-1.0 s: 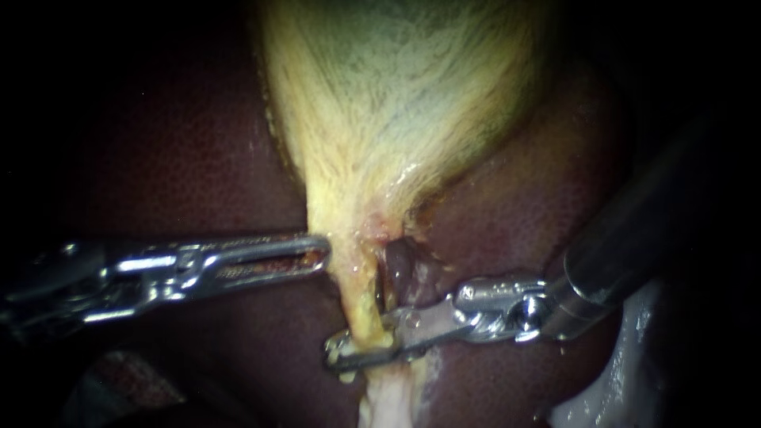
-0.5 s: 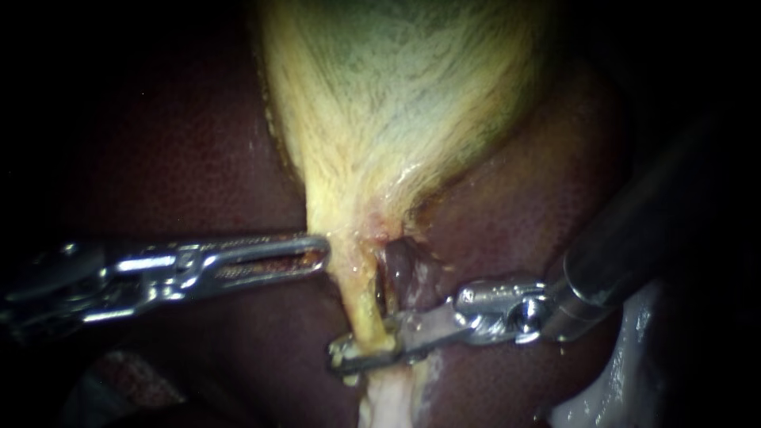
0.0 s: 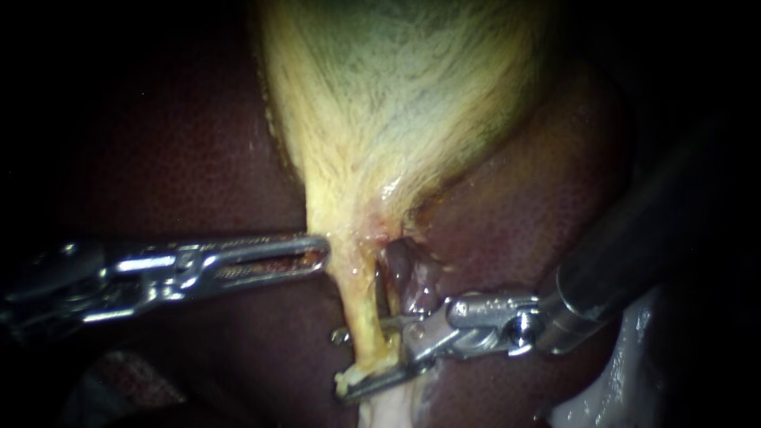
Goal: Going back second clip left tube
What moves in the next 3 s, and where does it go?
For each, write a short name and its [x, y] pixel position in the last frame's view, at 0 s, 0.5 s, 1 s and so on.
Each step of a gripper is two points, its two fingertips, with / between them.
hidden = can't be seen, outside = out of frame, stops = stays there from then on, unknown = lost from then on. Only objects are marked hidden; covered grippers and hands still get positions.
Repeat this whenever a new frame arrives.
white plastic surgical clip: [366, 372] [356, 382] [365, 360] [368, 346] stops
left gripper: [328, 247]/[327, 257] [329, 250]/[328, 259] [328, 247]/[326, 257] [325, 246]/[324, 256] [325, 245]/[323, 255] [339, 243]/[337, 252] [362, 241]/[360, 250]
right gripper: [333, 338]/[341, 398] [319, 346]/[329, 407] [333, 333]/[344, 397] [368, 296]/[374, 362] [426, 260]/[433, 330] [455, 248]/[464, 321] [461, 248]/[472, 321]

